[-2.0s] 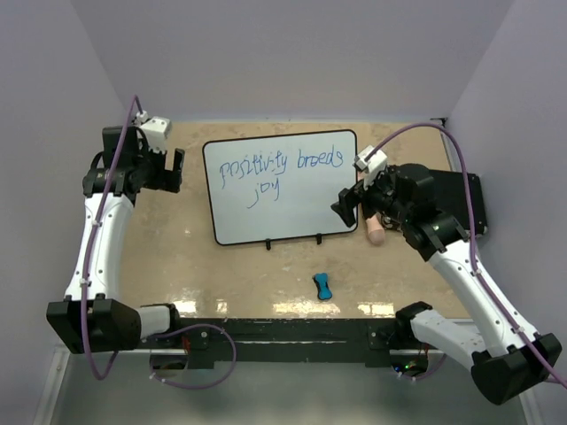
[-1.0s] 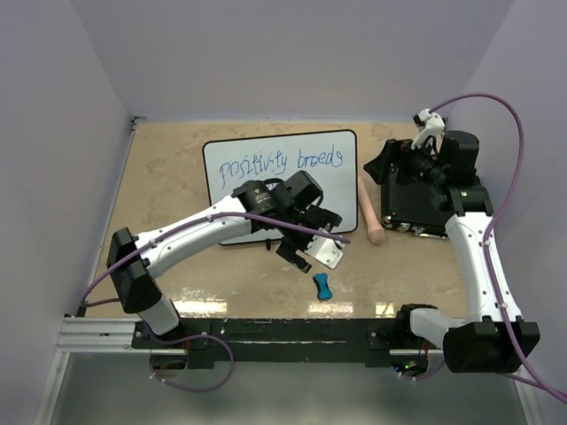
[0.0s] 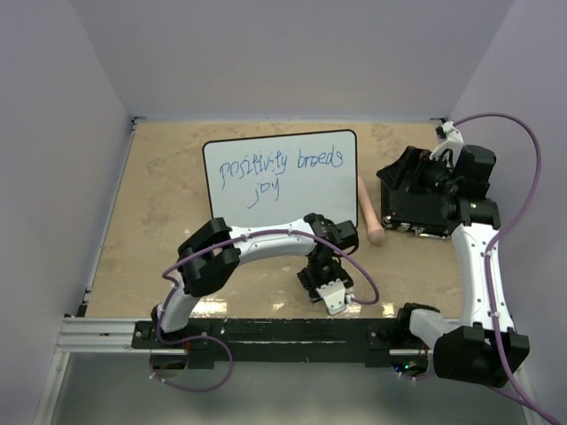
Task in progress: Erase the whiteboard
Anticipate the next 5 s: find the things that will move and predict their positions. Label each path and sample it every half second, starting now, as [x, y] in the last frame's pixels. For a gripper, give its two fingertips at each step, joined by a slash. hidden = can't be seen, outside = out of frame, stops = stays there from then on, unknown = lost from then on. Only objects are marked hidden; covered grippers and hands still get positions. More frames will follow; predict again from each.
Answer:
blue bone-shaped eraser: hidden hidden hidden [237, 176] [198, 172] [185, 171] [182, 171] [174, 157] [189, 140] [199, 149] [211, 150]
robot's left gripper: [334, 286]/[313, 294] [327, 288]/[318, 292] [327, 274]/[322, 278] [256, 183]/[259, 190] [191, 168]/[197, 171] [183, 167]/[189, 169] [180, 167]/[186, 168] [174, 156]/[180, 156] [180, 134]/[186, 135] [197, 145]/[202, 149] [209, 146]/[214, 151]
robot's right gripper: [380, 171]/[406, 174] [380, 173]/[405, 176] [377, 176]/[400, 178] [331, 210]/[348, 194] [281, 255]/[281, 243] [280, 261]/[278, 255] [257, 243]/[255, 238] [245, 235]/[244, 227] [288, 155]/[303, 129] [354, 158]/[367, 149] [361, 152]/[376, 143]

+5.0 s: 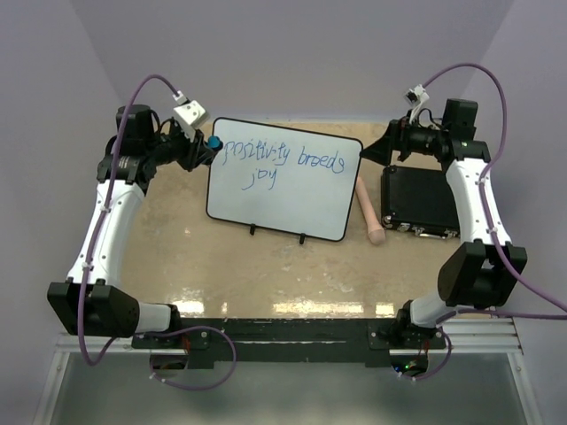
blue bone-shaped eraser: [212, 150] [213, 151] [215, 153] [217, 155] [225, 148] [226, 146] [222, 145] [225, 147] [222, 164] [229, 135] hidden
robot's left gripper: [210, 146]/[214, 151] [209, 146]/[213, 151] [214, 149]/[218, 153] [214, 152]/[219, 155] [224, 144]/[229, 148] [222, 141]/[228, 144] [218, 141]/[224, 144] [220, 139]/[225, 142] [218, 168]/[223, 171] [224, 130]/[230, 133] [223, 159]/[228, 162]
robot's right gripper: [361, 153]/[376, 143] [371, 160]/[383, 154] [364, 169]/[369, 164] [353, 168]/[356, 164] [349, 163]/[351, 160] stops

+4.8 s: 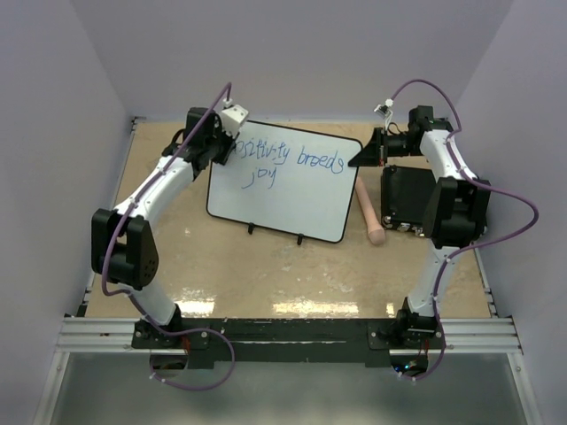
blue bone-shaped eraser: hidden hidden [221, 166] hidden hidden hidden hidden hidden hidden hidden [248, 139]
robot's left gripper: [224, 147]/[229, 151] [218, 171]/[223, 174] [223, 138]/[229, 142] [233, 153]/[238, 157] [232, 124]/[237, 128] [231, 151]/[236, 155] [231, 152]/[236, 156] [229, 135]/[234, 139] [234, 154]/[239, 158] [243, 128]/[248, 132] [242, 152]/[246, 156]

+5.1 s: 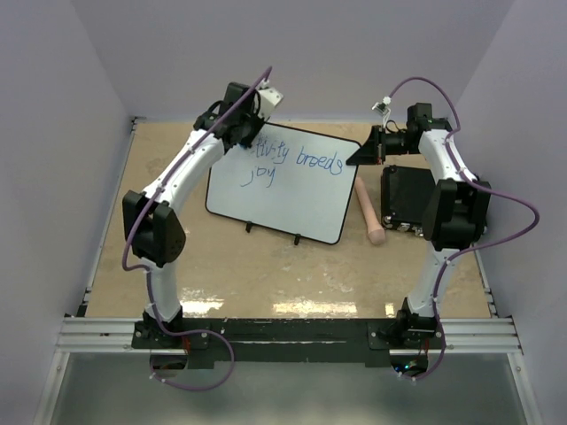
robot's left gripper: [247, 132]/[251, 136] [245, 158]/[249, 162] [259, 120]/[263, 124] [258, 158]/[262, 162] [265, 137]/[269, 141] [254, 140]/[258, 145] [253, 157]/[256, 162] [265, 135]/[269, 140] [276, 157]/[279, 162] [279, 137]/[283, 142] [272, 143]/[275, 148]

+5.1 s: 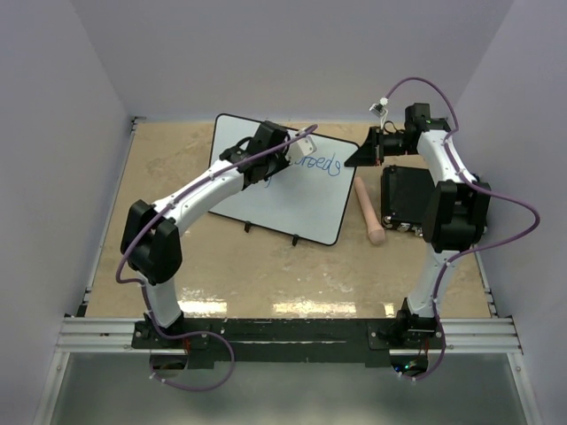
robot's left gripper: [268, 160]/[270, 165] [279, 140]/[282, 145] [295, 162]/[297, 168] [295, 154]/[298, 160] [284, 154]/[287, 159] [292, 152]/[295, 158] [291, 165]/[294, 170] [283, 158]/[286, 163] [299, 167]/[301, 172] [305, 147]/[308, 152] [313, 177]/[317, 182]
robot's right gripper: [345, 164]/[345, 164] [345, 166]/[345, 165] [343, 168]/[343, 167] [338, 170]/[338, 169] stops

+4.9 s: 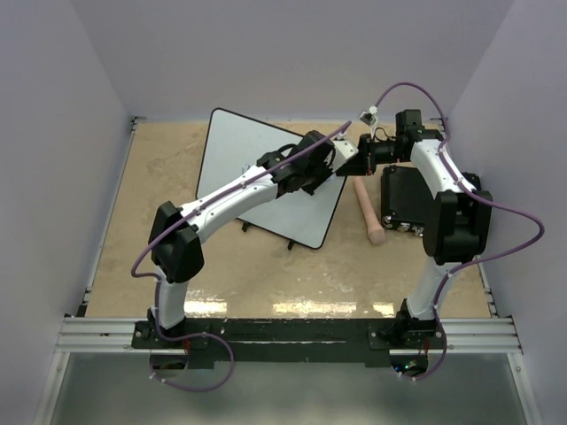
robot's left gripper: [313, 177]/[317, 182] [320, 156]/[325, 160] [314, 162]/[319, 166] [315, 168]/[320, 171] [321, 159]/[327, 161] [313, 182]/[319, 185] [326, 143]/[332, 145] [318, 188]/[323, 191] [320, 141]/[326, 143] [323, 177]/[329, 179] [319, 134]/[325, 136]

